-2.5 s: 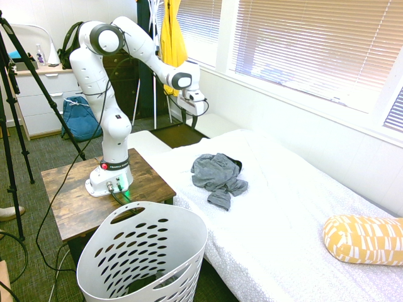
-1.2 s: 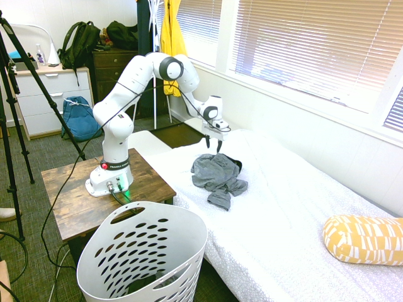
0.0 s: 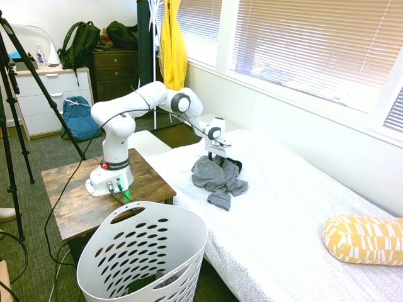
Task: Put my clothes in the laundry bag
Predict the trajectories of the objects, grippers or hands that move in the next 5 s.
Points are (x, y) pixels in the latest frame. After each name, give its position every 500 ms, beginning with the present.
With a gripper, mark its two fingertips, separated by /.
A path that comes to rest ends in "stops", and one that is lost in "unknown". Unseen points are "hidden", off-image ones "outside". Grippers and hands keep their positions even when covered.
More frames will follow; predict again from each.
gray shirt: (219, 179) (219, 179) (219, 179) (219, 178) (220, 175) (223, 165) (224, 156) (221, 146) (212, 150) (194, 177) (177, 204)
gripper: (222, 167)/(214, 163) (221, 167)/(215, 164) (219, 167)/(216, 165) (218, 167)/(217, 166) (222, 156)/(221, 156) (227, 134)/(226, 134) (240, 114)/(239, 114) (237, 86)/(235, 86) (206, 88)/(205, 88) (169, 121)/(167, 121) (161, 162)/(159, 162)

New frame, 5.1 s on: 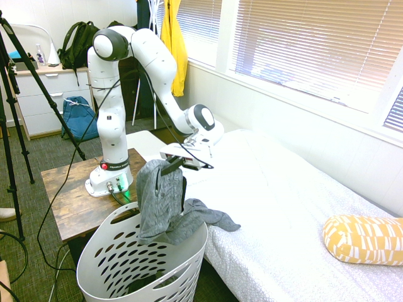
gray shirt: (174, 208) (180, 224) (184, 238) (184, 239) (184, 239) (185, 240) (185, 241) (185, 242) (185, 242) (185, 242) (182, 236)
gripper: (161, 168)/(160, 168) (172, 200)/(169, 199) (183, 210)/(175, 208) (206, 184)/(191, 184) (201, 200)/(188, 197) (202, 217)/(189, 214) (209, 221)/(197, 220) (207, 223)/(196, 222) (204, 222)/(199, 222) (201, 222)/(201, 222) (202, 204)/(201, 204)

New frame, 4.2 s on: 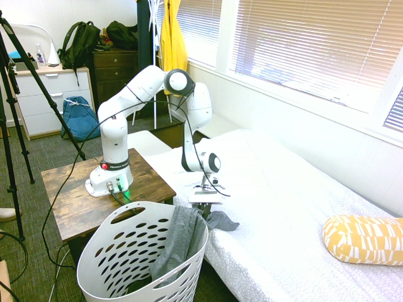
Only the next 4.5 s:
gray shirt: (185, 242) (185, 241) (180, 232) (172, 227) (166, 239) (167, 250) (168, 254) (166, 259) (162, 269) (157, 278)
gripper: (203, 222)/(200, 222) (198, 220)/(197, 220) (206, 193)/(206, 193) (177, 178)/(176, 178) (165, 208)/(165, 208) (179, 219)/(174, 217) (187, 220)/(181, 215) (190, 212)/(187, 203) (238, 168)/(233, 162) (234, 133)/(227, 128)

